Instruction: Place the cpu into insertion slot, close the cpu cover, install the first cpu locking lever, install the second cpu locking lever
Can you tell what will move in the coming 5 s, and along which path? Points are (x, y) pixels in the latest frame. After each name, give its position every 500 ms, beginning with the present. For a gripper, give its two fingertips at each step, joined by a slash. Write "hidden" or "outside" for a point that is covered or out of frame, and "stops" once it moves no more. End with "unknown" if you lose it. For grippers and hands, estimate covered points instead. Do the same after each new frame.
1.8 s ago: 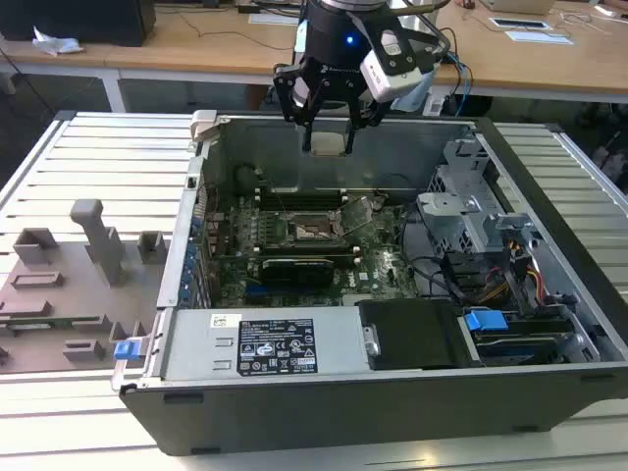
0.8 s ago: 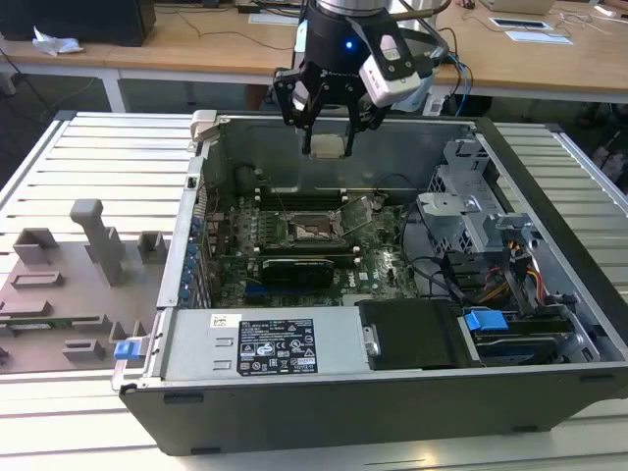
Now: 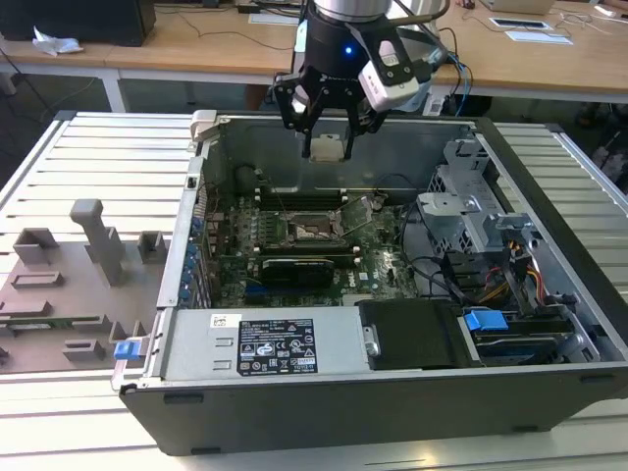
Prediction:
silver square CPU chip: (327, 150) (327, 153) (326, 156) (326, 158) (326, 160) (325, 161) (325, 163) (325, 166) (325, 168) stops
gripper: (343, 159)/(309, 158) (343, 162)/(309, 161) (342, 164)/(309, 163) (342, 167)/(309, 165) (342, 168)/(309, 167) (341, 170)/(308, 169) (341, 172)/(308, 171) (341, 174)/(308, 173) (341, 176)/(308, 175) stops

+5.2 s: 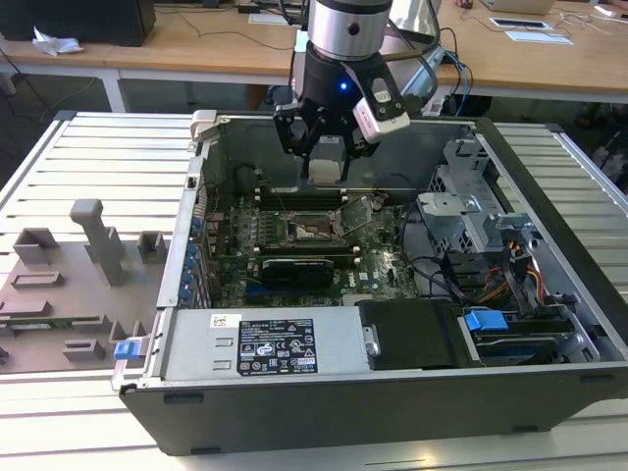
silver square CPU chip: (325, 172) (324, 175) (324, 179) (323, 182) (323, 185) (323, 188) (323, 191) (322, 193) (322, 195) stops
gripper: (340, 179)/(308, 178) (339, 183)/(308, 182) (339, 186)/(307, 185) (339, 189)/(307, 188) (338, 192)/(307, 191) (338, 195)/(307, 194) (337, 198)/(306, 197) (337, 200)/(306, 199) (337, 202)/(306, 201) stops

